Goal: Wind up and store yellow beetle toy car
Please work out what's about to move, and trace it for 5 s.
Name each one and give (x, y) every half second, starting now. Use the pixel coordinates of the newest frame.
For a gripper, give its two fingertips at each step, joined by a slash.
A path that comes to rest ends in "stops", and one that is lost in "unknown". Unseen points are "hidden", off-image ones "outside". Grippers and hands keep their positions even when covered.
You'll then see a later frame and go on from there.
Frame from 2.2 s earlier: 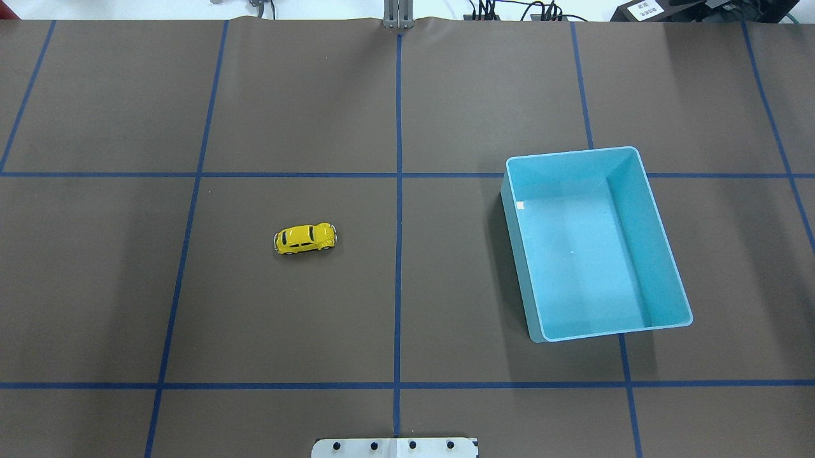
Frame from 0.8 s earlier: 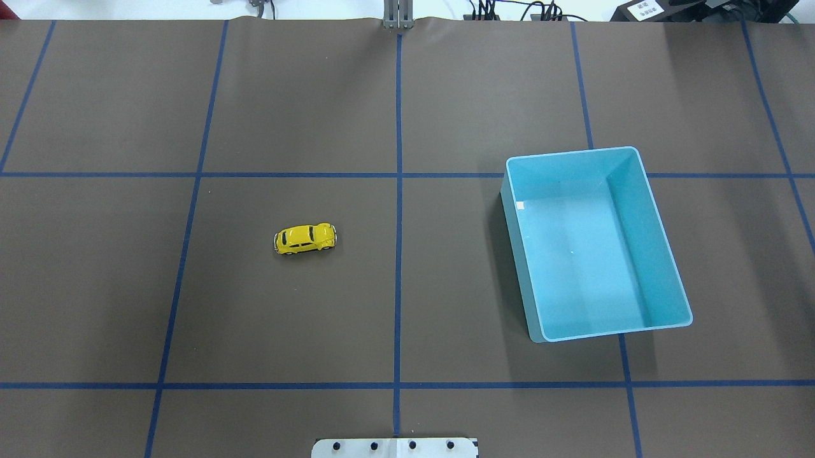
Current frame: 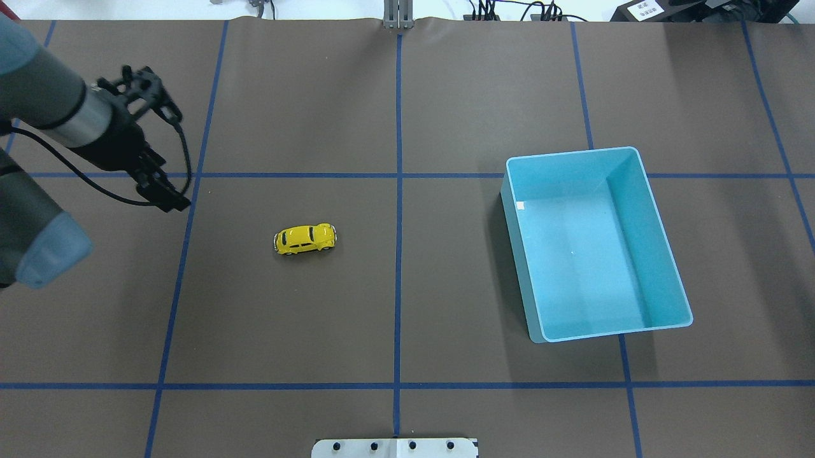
robot's left gripper: (163, 167)/(185, 205) (249, 208)/(266, 251) (276, 231)/(281, 281) (301, 227)/(300, 275) (316, 215)/(316, 261) (315, 198)/(321, 242) (319, 202)/(325, 245) (322, 207)/(326, 249) (317, 209)/(322, 250) (315, 212)/(320, 253) (323, 219)/(328, 258)

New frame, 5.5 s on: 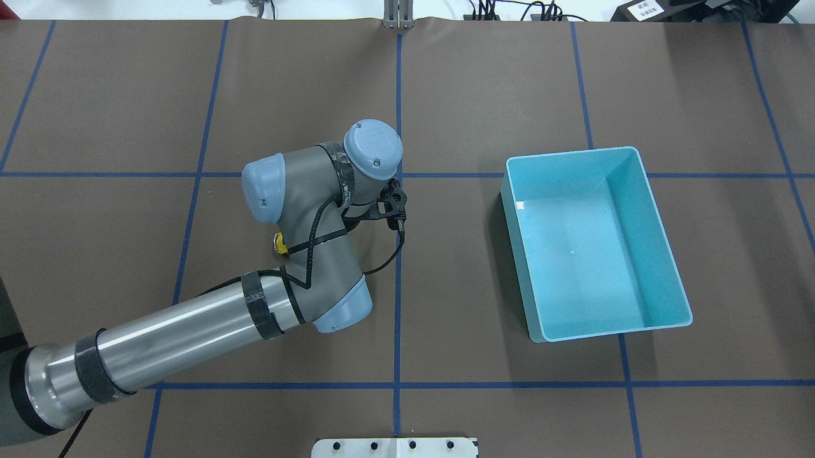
yellow beetle toy car: (306, 238) (292, 219) (279, 200) (241, 204) (223, 218) (202, 219) (196, 219) (198, 221) stops
robot's left gripper: (322, 221)/(327, 257) (323, 227)/(326, 250) (291, 192)/(291, 217) (259, 193)/(255, 218) (243, 206)/(238, 231) (220, 207)/(215, 231) (213, 207)/(208, 231) (215, 208)/(210, 231) (219, 213)/(214, 236) stops

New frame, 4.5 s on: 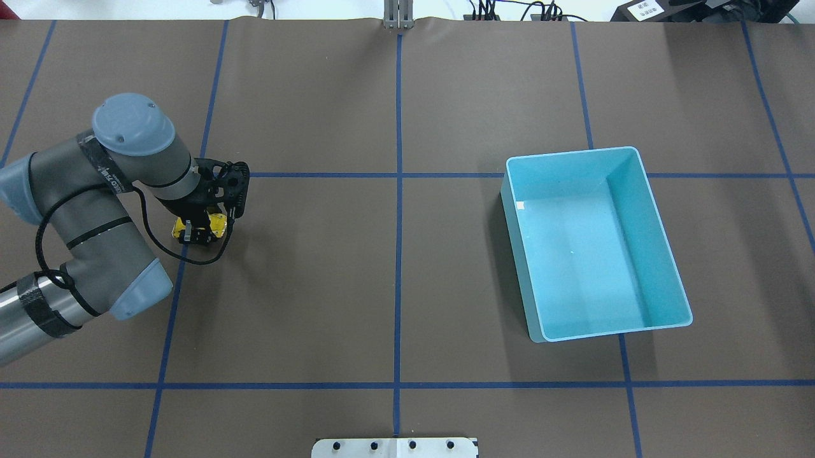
yellow beetle toy car: (200, 226) (197, 226) (190, 226) (173, 230) (157, 235) (150, 238) (142, 240) (135, 242) (129, 242) (121, 242) (113, 243)
robot's left gripper: (218, 215)/(214, 238) (216, 214)/(212, 237) (211, 214)/(206, 237) (195, 217)/(191, 240) (180, 223)/(175, 246) (172, 226)/(167, 250) (163, 230)/(158, 253) (157, 232)/(152, 255) (152, 232)/(146, 256) (144, 232)/(139, 256) (137, 231)/(131, 256)

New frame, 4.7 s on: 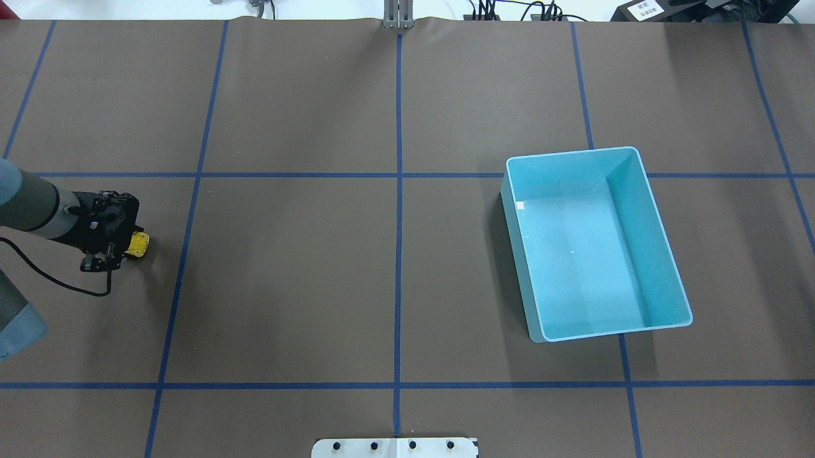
yellow beetle toy car: (117, 243) (109, 243) (103, 246) (98, 246) (97, 246) (164, 254) (333, 278) (397, 287) (460, 296) (484, 299) (484, 299)
robot's left gripper: (141, 232)/(135, 256) (134, 231)/(128, 256) (125, 235)/(119, 259) (120, 235)/(115, 259) (119, 234)/(113, 259) (119, 223)/(107, 267) (119, 222)/(107, 267) (119, 223)/(107, 267) (105, 216)/(94, 260) (47, 171)/(53, 213) outside

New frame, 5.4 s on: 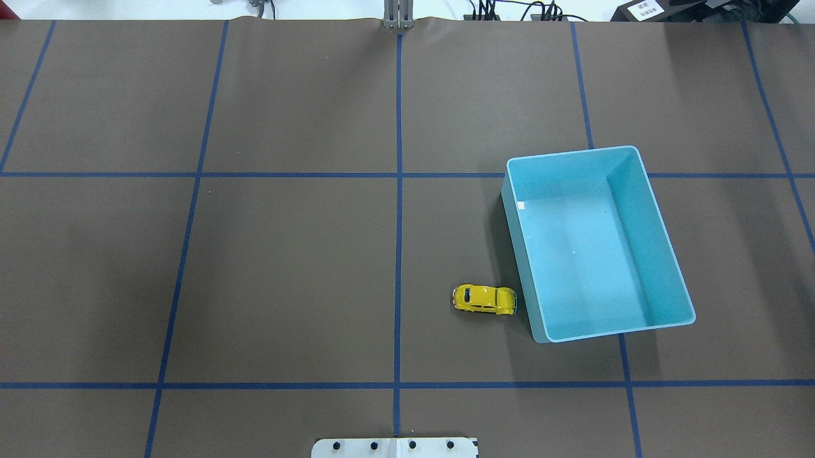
robot's right gripper: outside outside outside (709, 118)/(761, 101) (620, 148)/(667, 123) (517, 215)/(547, 173) (468, 286)/(479, 231) (473, 325)/(474, 271) (482, 318)/(482, 268) (486, 316)/(485, 267) (484, 328)/(482, 279)

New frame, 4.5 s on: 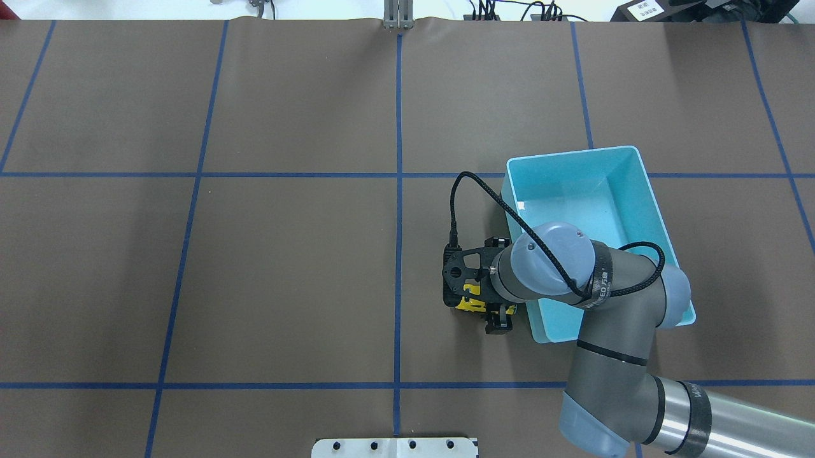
yellow beetle toy car: (484, 299) (484, 299) (470, 297) (455, 292) (479, 225) (506, 218) (535, 239) (563, 260) (572, 266) stops
robot's right gripper: (486, 315)/(485, 266) (484, 327)/(482, 278) (483, 328)/(481, 285) (451, 304)/(451, 279) (455, 238)/(456, 212) (557, 233)/(553, 206) (577, 266)/(571, 242) (577, 276)/(570, 253) (587, 262)/(578, 214) (619, 161)/(642, 114) (795, 89)/outside

